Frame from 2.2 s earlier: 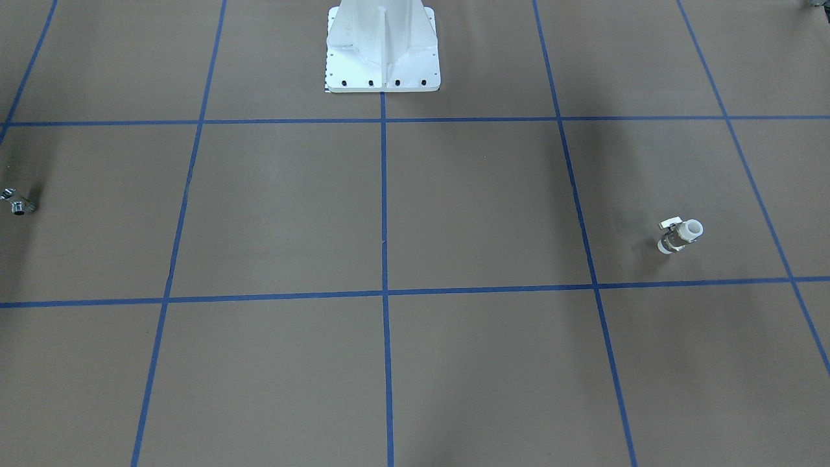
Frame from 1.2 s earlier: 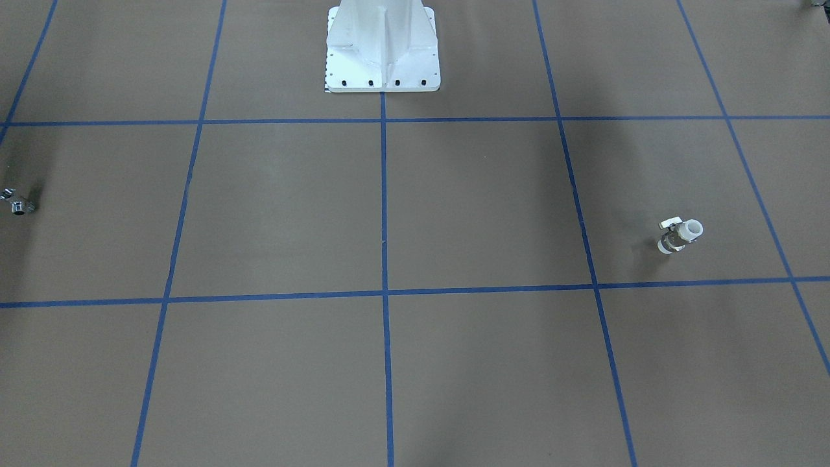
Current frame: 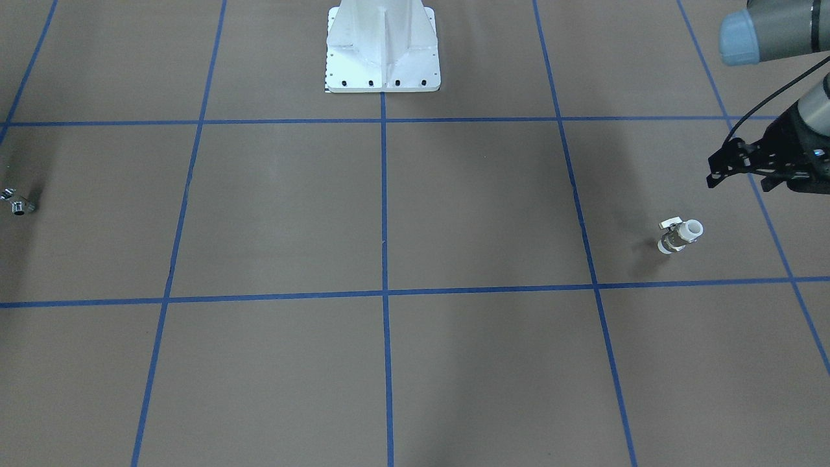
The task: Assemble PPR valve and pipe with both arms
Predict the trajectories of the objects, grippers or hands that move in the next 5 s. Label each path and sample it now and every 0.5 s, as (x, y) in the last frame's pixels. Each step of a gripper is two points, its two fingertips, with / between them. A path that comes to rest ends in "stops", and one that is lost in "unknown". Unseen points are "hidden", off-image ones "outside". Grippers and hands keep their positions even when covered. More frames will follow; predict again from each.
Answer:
white PPR valve: (680, 235) (680, 235) (680, 235) (680, 235) (680, 235) (680, 235) (663, 233) (598, 227) (534, 220) hidden hidden
robot's left gripper: (761, 188)/(710, 185) (730, 209)/(682, 208) (720, 220)/(673, 219) (716, 227)/(670, 225) (711, 231)/(667, 229) (703, 232)/(670, 231) (694, 230)/(673, 231) (678, 228)/(655, 229) (565, 217)/(540, 218) (440, 219)/(415, 220) (404, 239)/(380, 241)

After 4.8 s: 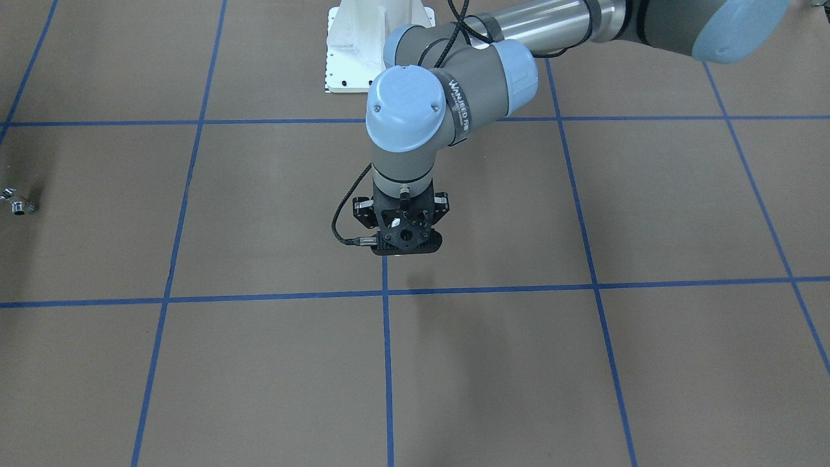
robot's left gripper: (414, 232)/(389, 233) (401, 245)/(377, 245) (401, 244)/(378, 244) (399, 241)/(376, 241) (399, 239)/(376, 240) (398, 239)/(375, 239) (399, 238)/(375, 239) (414, 241)/(368, 241) (410, 237)/(362, 236) (409, 219)/(358, 219) (491, 182)/(437, 177)

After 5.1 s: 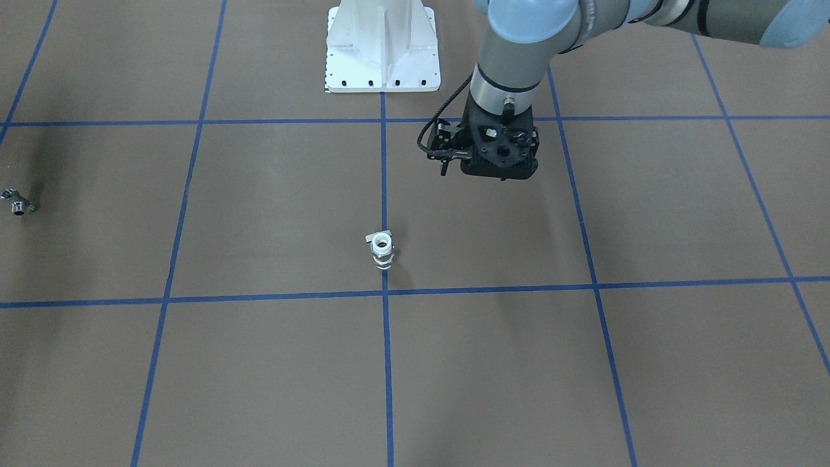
small chrome pipe fitting: (17, 202) (17, 202) (17, 202) (17, 202) (17, 202) (17, 202) (17, 202) (14, 204) (51, 210) (163, 222) (275, 234)
robot's left gripper: (499, 178)/(445, 174) (527, 169)/(472, 164) (528, 169)/(473, 164) (528, 169)/(473, 165) (527, 170)/(472, 165) (527, 170)/(472, 166) (526, 170)/(471, 166) (526, 170)/(471, 166) (538, 170)/(484, 165) (621, 195)/(566, 183) (706, 218)/(648, 205)
robot's right gripper: outside (4, 208)/outside (17, 204)/outside (20, 207)/outside (20, 209)/outside (21, 208)/outside (19, 210)/outside (17, 210)/(1, 214) (16, 222)/outside (97, 246)/(76, 250) (287, 248)/(267, 250)

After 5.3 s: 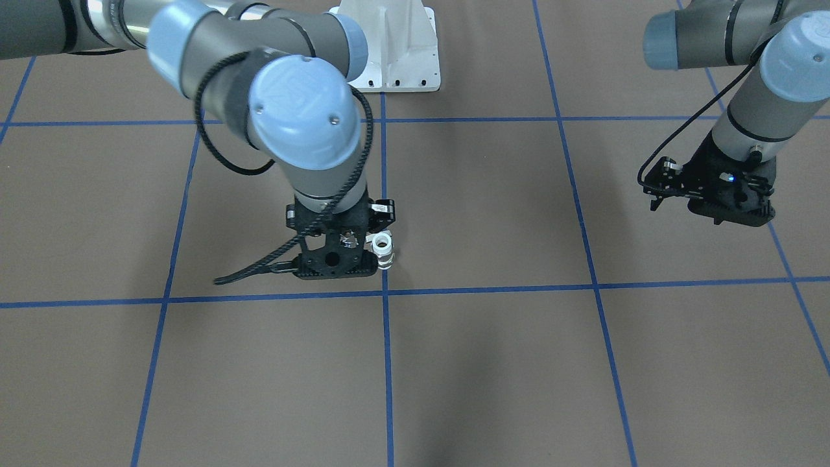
robot's right gripper: (358, 243)/(340, 244) (393, 243)/(377, 244) (397, 239)/(381, 241) (393, 240)/(378, 241) stops

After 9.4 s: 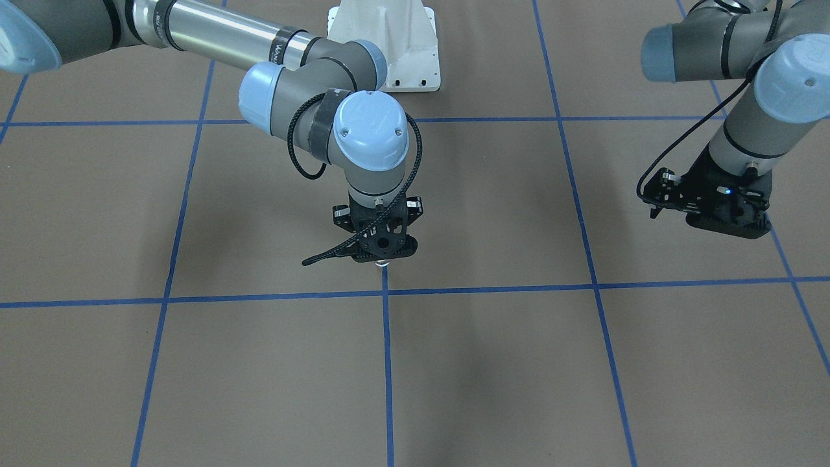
robot's left gripper: (712, 227)/(655, 215) (712, 227)/(655, 215) (712, 227)/(655, 215) (716, 224)/(658, 213) (774, 218)/(714, 206) outside/(804, 180) outside outside outside outside outside
robot's right gripper: (391, 244)/(370, 246) (393, 243)/(370, 246) (407, 239)/(357, 244) (374, 218)/(313, 221) (158, 201)/(79, 209) outside outside outside outside stops

